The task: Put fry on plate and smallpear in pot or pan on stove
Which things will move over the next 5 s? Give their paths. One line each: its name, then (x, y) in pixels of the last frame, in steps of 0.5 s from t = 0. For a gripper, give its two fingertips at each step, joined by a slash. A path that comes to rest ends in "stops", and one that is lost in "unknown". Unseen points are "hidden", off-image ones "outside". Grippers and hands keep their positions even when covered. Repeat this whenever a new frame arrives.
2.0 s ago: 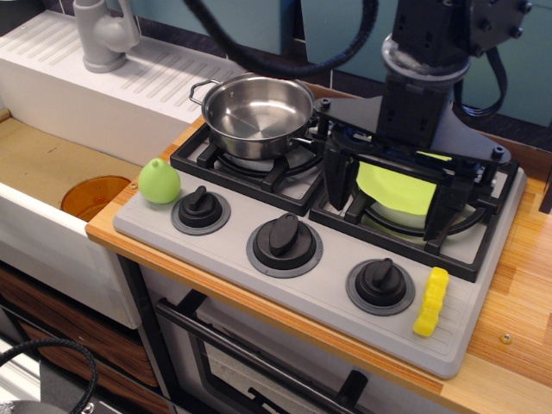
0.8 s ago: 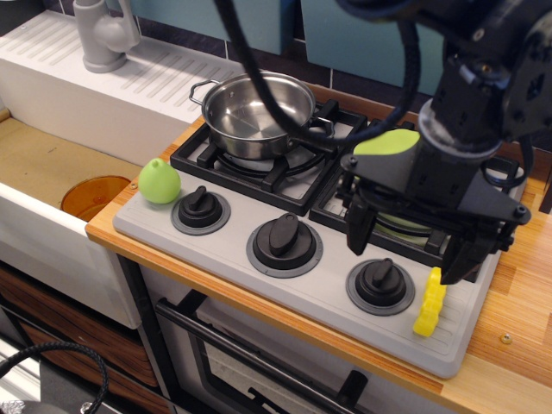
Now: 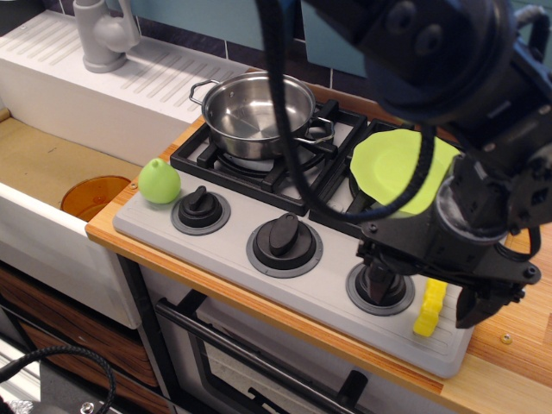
yellow crinkle fry: (430, 301) (430, 301) (430, 301) (433, 303) (448, 311) (422, 291) (398, 177) (391, 124) (391, 133) (404, 176) (411, 195)
black robot gripper: (376, 299)/(462, 326) (390, 313)/(476, 339) (392, 325)/(478, 349) (400, 330)/(476, 352) (426, 336)/(460, 346) (397, 316)/(432, 327) (371, 198)/(409, 210) (366, 144)/(398, 156) (369, 154)/(398, 164) (375, 189)/(417, 203) (362, 193)/(428, 218)

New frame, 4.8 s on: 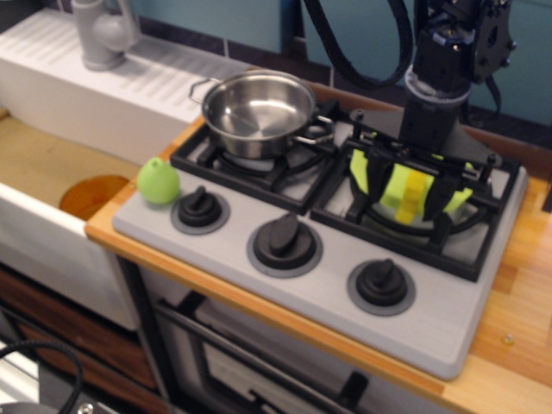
black robot gripper: (373, 202)/(429, 220) (345, 178)/(422, 210) (322, 145)/(397, 180) (288, 115)/(362, 153) (216, 94)/(290, 137) (172, 107)/(241, 150) (143, 126)/(203, 169) (128, 132)/(181, 173) (123, 138)/(175, 179) (121, 141)/(173, 180) (124, 149)/(176, 189)

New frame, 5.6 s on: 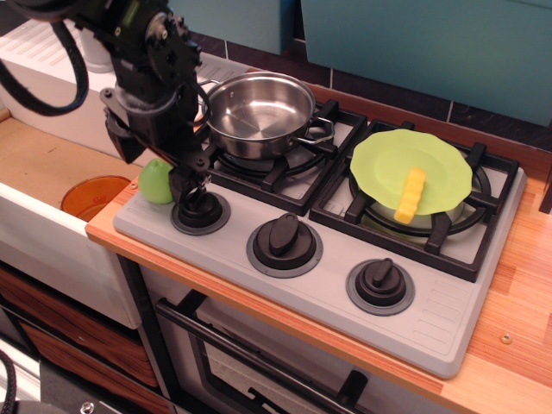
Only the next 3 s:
small green pear: (160, 182) (155, 180) (154, 171) (141, 165) (178, 117) (214, 68) (233, 105)
black robot gripper: (129, 162)/(179, 203) (122, 172)/(169, 208) (138, 171)/(172, 198) (122, 165)/(158, 192) (157, 118)/(196, 144) (191, 71)/(233, 97) (204, 73)/(253, 105)

